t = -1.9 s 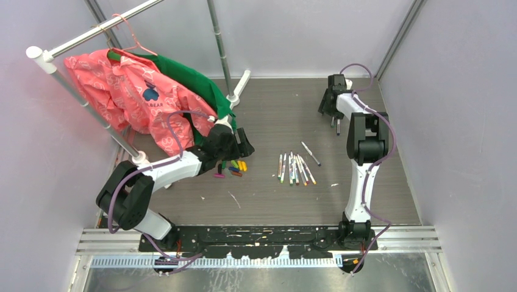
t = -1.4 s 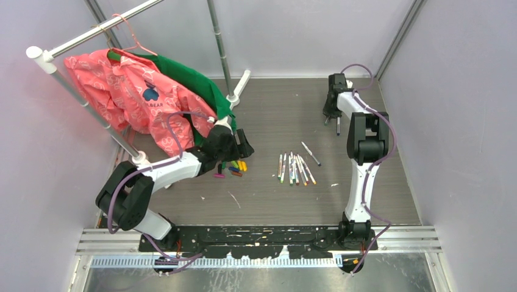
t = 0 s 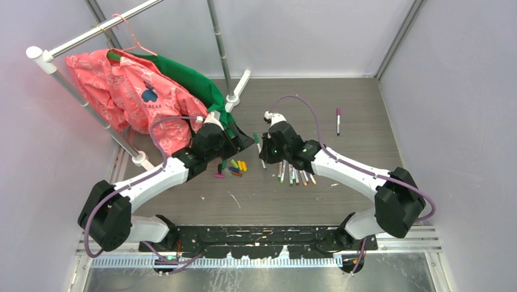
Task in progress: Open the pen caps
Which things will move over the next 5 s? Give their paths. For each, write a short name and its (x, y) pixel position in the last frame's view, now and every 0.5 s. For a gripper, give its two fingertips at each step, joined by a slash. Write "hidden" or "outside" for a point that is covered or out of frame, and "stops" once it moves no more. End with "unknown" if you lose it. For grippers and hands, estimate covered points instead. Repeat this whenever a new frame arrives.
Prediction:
white marker with green cap: (260, 151) (252, 156) (245, 161) (244, 162) (245, 163) (246, 164) (257, 171) (271, 173) (279, 163) stops
robot's left gripper: (240, 149)/(254, 141) (241, 149)/(252, 142) (244, 148)/(245, 147) (243, 149)/(244, 148) (243, 150)/(244, 149) (246, 148)/(247, 148) (236, 134)/(238, 133) (235, 145)/(237, 144) (233, 160)/(235, 159) (230, 164)/(235, 162) (228, 163)/(235, 161)
robot's right gripper: (262, 155)/(263, 155) (250, 162)/(250, 162) (246, 165)/(247, 165) (244, 166)/(246, 165) (243, 166)/(246, 165) (243, 163)/(245, 162) (256, 177)/(258, 177) (268, 172)/(270, 171) (283, 163)/(286, 163) stops

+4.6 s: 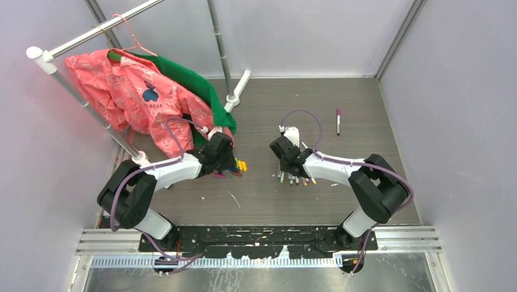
white marker with magenta cap: (338, 122) (338, 122) (338, 122) hidden (338, 122) (338, 122) (337, 123) (322, 130) (303, 132) (277, 147) (261, 160)
robot's left gripper: (230, 164)/(235, 163) (227, 162)/(235, 159) (229, 160)/(237, 157) (234, 161)/(246, 158) (240, 162)/(252, 160) (241, 163)/(252, 160) (240, 158)/(252, 155) (237, 159)/(248, 156) (235, 159)/(248, 156) (247, 155)/(259, 149) (254, 152)/(265, 145)
robot's right gripper: (287, 164)/(289, 163) (285, 164)/(289, 163) (287, 156)/(293, 156) (314, 134)/(327, 137) (329, 121)/(341, 126) (336, 123)/(347, 128) (336, 128)/(339, 129) (326, 137)/(326, 137) (305, 137)/(305, 137) (279, 158)/(279, 158) (263, 168)/(264, 168)

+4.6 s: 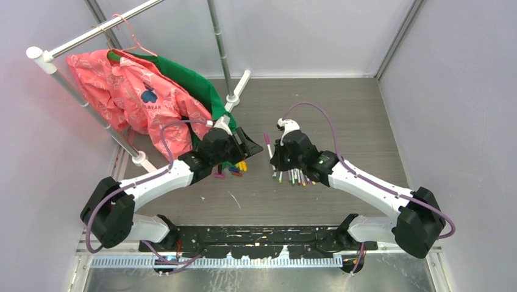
white marker with magenta cap: (270, 152) (259, 162) (255, 165) (257, 166) (258, 168) (260, 169) (267, 169) (278, 168) (288, 166) stops
robot's left gripper: (251, 154)/(262, 148) (255, 151)/(265, 145) (254, 148)/(258, 146) (256, 149)/(257, 148) (258, 151)/(259, 150) (256, 150)/(257, 149) (246, 140)/(247, 139) (241, 143)/(243, 143) (232, 162)/(234, 161) (228, 166)/(233, 165) (223, 165)/(233, 163)
robot's right gripper: (273, 161)/(273, 161) (261, 170)/(261, 170) (259, 172)/(259, 172) (258, 172)/(261, 171) (256, 169)/(259, 168) (257, 169)/(259, 168) (269, 181)/(271, 180) (280, 178)/(282, 178) (288, 166)/(290, 165) (285, 163)/(286, 163) (281, 163)/(289, 163)

